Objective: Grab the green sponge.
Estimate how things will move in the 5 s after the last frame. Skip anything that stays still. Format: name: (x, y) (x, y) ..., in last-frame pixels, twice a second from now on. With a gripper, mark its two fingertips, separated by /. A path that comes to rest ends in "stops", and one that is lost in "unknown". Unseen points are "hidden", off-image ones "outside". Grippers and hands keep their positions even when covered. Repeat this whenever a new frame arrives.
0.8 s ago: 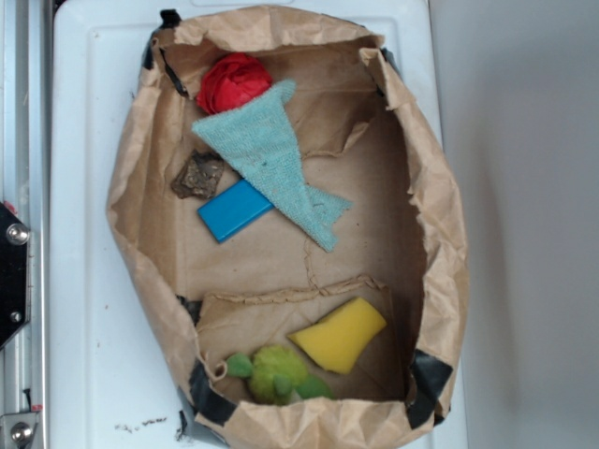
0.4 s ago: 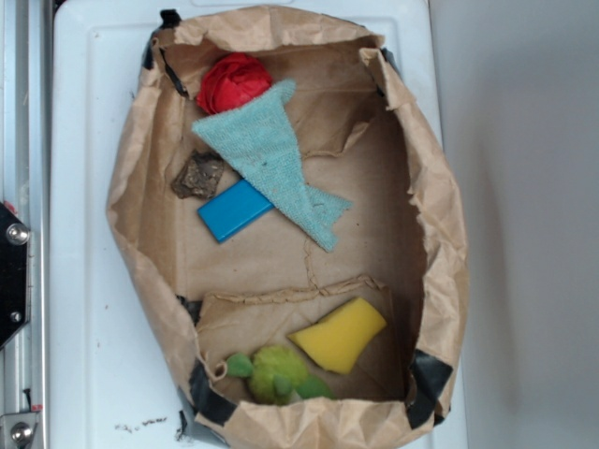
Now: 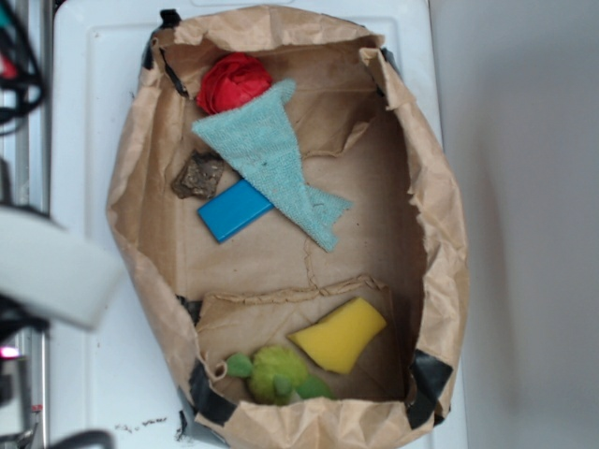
black robot gripper: outside outside (273, 182)/(307, 297) (280, 237)/(316, 346) (281, 248)/(318, 355) (291, 266)/(327, 357) (316, 285)/(348, 367) (321, 291)/(354, 366) (324, 304)/(354, 365) (327, 318)/(349, 360) (318, 320)/(337, 361)

